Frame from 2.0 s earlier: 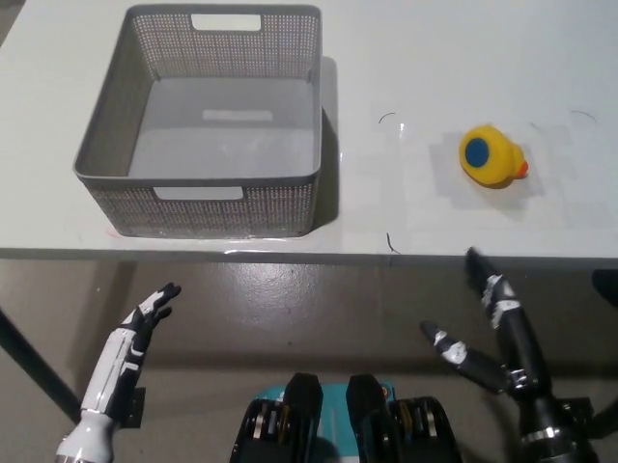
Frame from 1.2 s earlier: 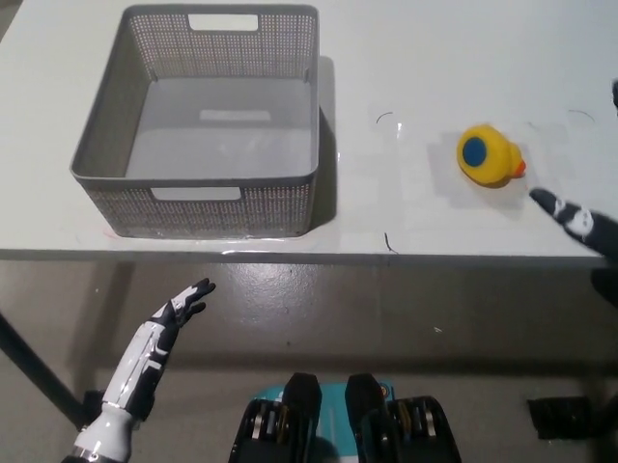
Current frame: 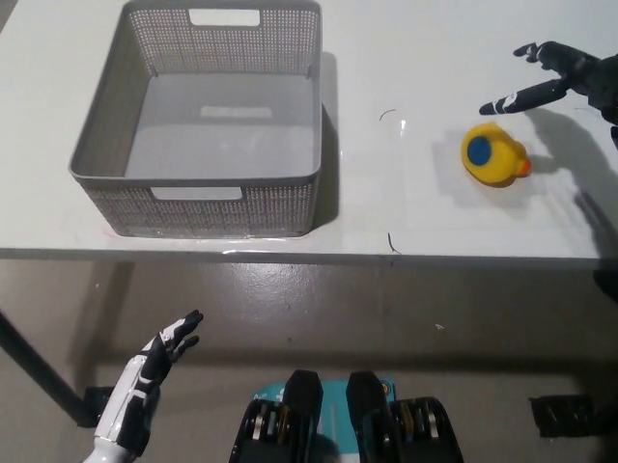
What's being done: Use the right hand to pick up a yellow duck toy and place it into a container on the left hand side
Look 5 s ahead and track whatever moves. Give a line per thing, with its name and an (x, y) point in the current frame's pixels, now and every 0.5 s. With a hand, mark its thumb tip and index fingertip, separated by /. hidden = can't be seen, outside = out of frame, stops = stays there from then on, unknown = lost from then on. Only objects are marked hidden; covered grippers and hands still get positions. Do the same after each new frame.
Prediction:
yellow duck toy: (492, 155) (492, 155) (492, 155) (492, 155) (492, 155) (492, 155) (492, 155) (492, 155) (493, 155) (500, 151) (519, 123)
left robot hand: (159, 335)/(198, 312) (158, 334)/(197, 311) (157, 333)/(196, 310) (154, 331)/(193, 309) (151, 331)/(190, 307) (148, 330)/(187, 306) (148, 327)/(187, 304) (150, 324)/(189, 300) (152, 319)/(191, 295) stops
right robot hand: (481, 111)/(514, 53) (478, 119)/(509, 62) (468, 133)/(498, 76) (471, 162)/(496, 106) (473, 177)/(502, 124) (475, 183)/(505, 132) (473, 182)/(502, 129) (473, 182)/(502, 129) (475, 184)/(503, 129) (488, 166)/(513, 125) (503, 142)/(536, 102)

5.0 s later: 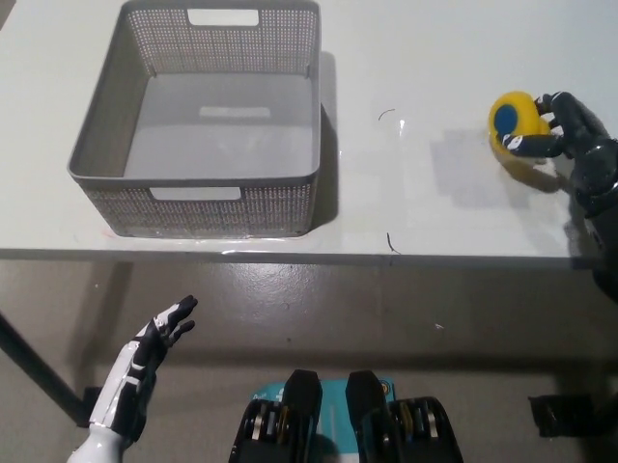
yellow duck toy: (519, 123) (486, 36) (387, 0) (284, 3) (261, 39) (225, 135) (160, 133) (166, 158) (169, 155) stops
left robot hand: (154, 320)/(192, 297) (152, 320)/(191, 296) (154, 320)/(193, 296) (165, 323)/(205, 301) (180, 323)/(220, 302) (191, 319)/(231, 299) (195, 315)/(235, 297) (195, 321)/(235, 303) (190, 334)/(228, 317) (164, 340)/(203, 320) (148, 331)/(187, 309)
right robot hand: (503, 142)/(536, 102) (474, 44)/(512, 29) (384, 3)/(417, 0) (277, 7)/(306, 0) (244, 39)/(278, 0) (245, 64)/(290, 0) (289, 24)/(349, 0) (397, 21)/(479, 0) (447, 147)/(523, 60) (461, 300)/(524, 189) (447, 364)/(499, 274)

